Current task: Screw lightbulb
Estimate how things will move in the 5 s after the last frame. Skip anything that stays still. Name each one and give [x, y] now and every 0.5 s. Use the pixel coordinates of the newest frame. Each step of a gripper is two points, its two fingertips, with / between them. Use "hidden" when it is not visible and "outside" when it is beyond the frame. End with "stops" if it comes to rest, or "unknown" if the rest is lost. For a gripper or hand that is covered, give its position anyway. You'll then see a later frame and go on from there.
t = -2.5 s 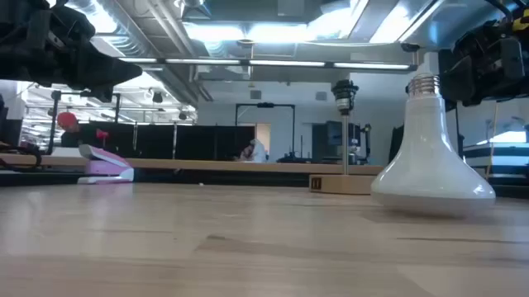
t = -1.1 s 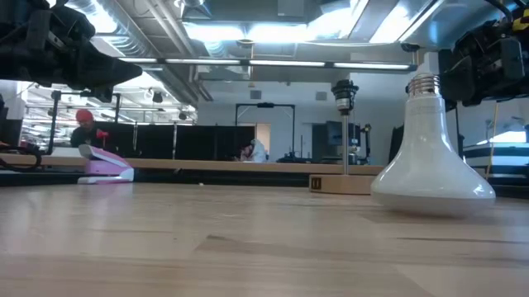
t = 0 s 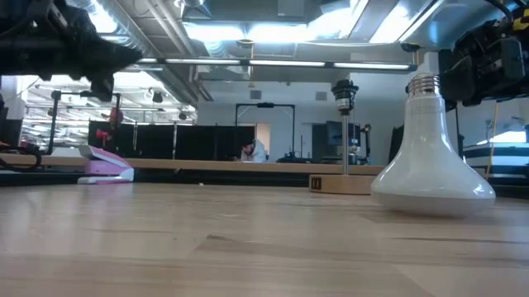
white light bulb: [431, 153] [431, 153] [431, 153] [431, 153] [431, 153] [431, 153] [432, 152] [428, 141] [389, 77] [333, 28] [326, 98]
robot's left gripper: [144, 55]/[144, 55] [167, 6]/[167, 6] [271, 3]/outside [298, 99]/[305, 75] [346, 128]/[356, 109] [404, 135]/[424, 119] [424, 145]/[447, 133] [445, 136]/[466, 126] [401, 23]/[415, 14] outside [326, 95]/[334, 85]
robot's right gripper: [409, 89]/[405, 91] [408, 86]/[406, 92] [404, 90]/[402, 95] [408, 88]/[404, 97] [420, 75]/[406, 98] [420, 76]/[406, 98] [419, 77]/[405, 98] [416, 80]/[404, 100] [421, 43]/[407, 65] [414, 43]/[402, 66] [401, 110]/[394, 125]

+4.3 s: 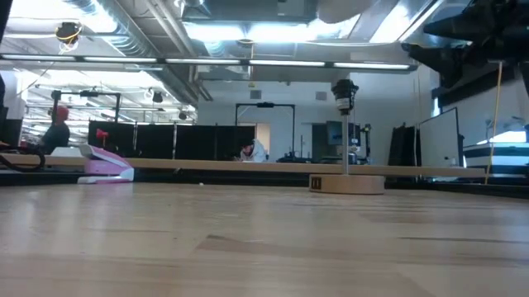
white light bulb: [341, 3] [322, 64] [331, 149] [330, 152] [329, 154] [327, 157] [327, 157] [327, 157] [340, 101] hidden hidden
robot's left gripper: outside [323, 57]/[331, 46] [339, 138]/[349, 131] [341, 147]/[352, 142] [336, 147]/[351, 137] [308, 99]/[323, 85] [320, 120]/[337, 106] [329, 125]/[338, 119] [336, 59]/[341, 55] outside outside
robot's right gripper: [422, 31]/[408, 54] [402, 87]/[395, 105] [400, 121]/[391, 136] [401, 126]/[392, 140] [402, 126]/[392, 141] [402, 126]/[392, 141] [403, 129]/[393, 143] [404, 131]/[394, 145] [405, 103]/[391, 121] [385, 23]/[373, 47] outside/[337, 25]

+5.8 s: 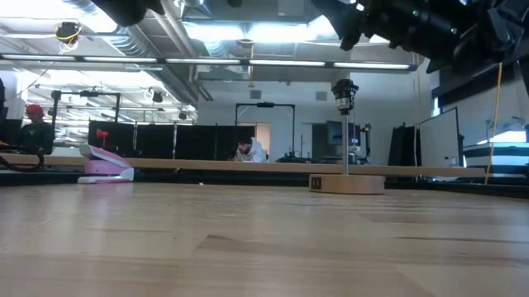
lamp with round wooden base: [346, 144] [346, 144] [346, 144] [346, 144] [346, 144] [346, 144] [346, 144] [346, 144] [346, 144] [342, 143] [330, 141]
robot's left gripper: outside outside outside outside outside outside outside outside [297, 90]/[308, 81] [329, 166]/[341, 164] [315, 180]/[324, 181]
robot's right gripper: outside outside outside outside outside outside outside outside outside [355, 5]/[355, 12] [360, 8]/[360, 15]

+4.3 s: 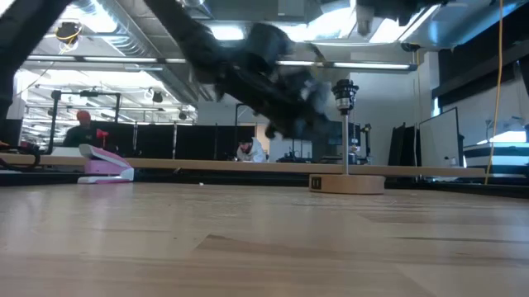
white light bulb: [364, 3] [364, 5] [364, 7] [364, 8] [349, 16] [344, 27] [334, 26] [328, 29] [329, 32] [330, 28] [326, 13]
lamp with round wooden base: [346, 144] [334, 142] [325, 141] [322, 140] [322, 140] [321, 140] [327, 138] [329, 137] [329, 137] [327, 135] [322, 115]
robot's left gripper: [324, 145]/[336, 141] [323, 180]/[334, 180] [308, 154]/[317, 152] [301, 127]/[314, 120] [319, 139]/[331, 134] [325, 139]/[326, 139] [335, 140]/[336, 139] [335, 140]/[336, 139] [334, 141]/[335, 141] [335, 134]/[336, 134] [331, 118]/[332, 117]
robot's right gripper: [358, 0]/[358, 8] [356, 9]/[356, 15] [359, 8]/[359, 14] [361, 6]/[360, 13] [344, 17]/[344, 25] [339, 33]/[338, 41] [330, 23]/[326, 33] [323, 34]/[319, 43] [324, 42]/[320, 51] [325, 42]/[320, 51] outside/[318, 6]

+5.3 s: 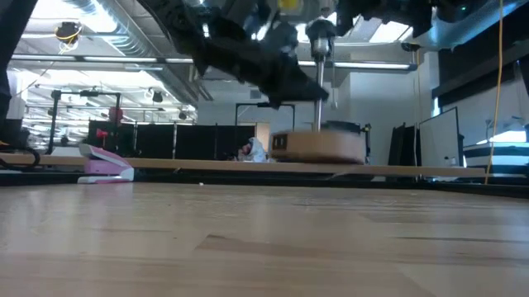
white light bulb: [322, 2] hidden hidden hidden hidden hidden hidden hidden [308, 2] hidden hidden
lamp with round wooden base: [318, 100] [311, 97] [313, 95] [315, 93] [314, 91] [313, 84] [314, 80] [313, 83] [301, 92] [296, 92] [291, 93]
robot's left gripper: [326, 95]/[326, 94] [321, 89]/[321, 87] [322, 88]/[323, 86] [323, 85]/[323, 83] [323, 85]/[323, 83] [321, 71]/[322, 69] [322, 70]/[323, 68] [322, 74]/[323, 72] [305, 86]/[306, 85] [298, 86]/[299, 86] [295, 86]/[297, 85]
robot's right gripper: outside outside outside outside outside outside outside outside [298, 18]/[297, 27] [291, 26]/[296, 33] [290, 20]/[295, 30]

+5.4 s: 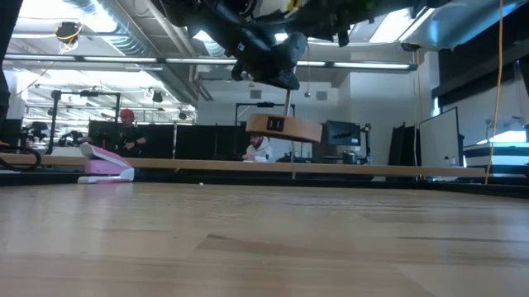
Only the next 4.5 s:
white light bulb: hidden [231, 162] [148, 163] [92, 162] [86, 162] stops
lamp with round wooden base: [288, 93] [271, 114] [258, 132] [260, 132] [262, 131] stops
robot's left gripper: [296, 82]/[298, 81] [280, 110]/[281, 110] [282, 121]/[284, 121] [278, 128]/[279, 128] [289, 122]/[290, 121] [277, 157]/[282, 156] [211, 123]/[218, 115] [142, 141]/[155, 144] [104, 162]/[113, 170] [108, 174]/[114, 178]
robot's right gripper: [289, 22]/[295, 33] [298, 41]/[299, 52] [311, 66]/[311, 74] [317, 38]/[317, 48] [334, 21]/[333, 31] [339, 35]/[338, 44] [340, 38]/[338, 46] [331, 62]/[330, 67] [331, 65]/[330, 70] [334, 69]/[332, 73]

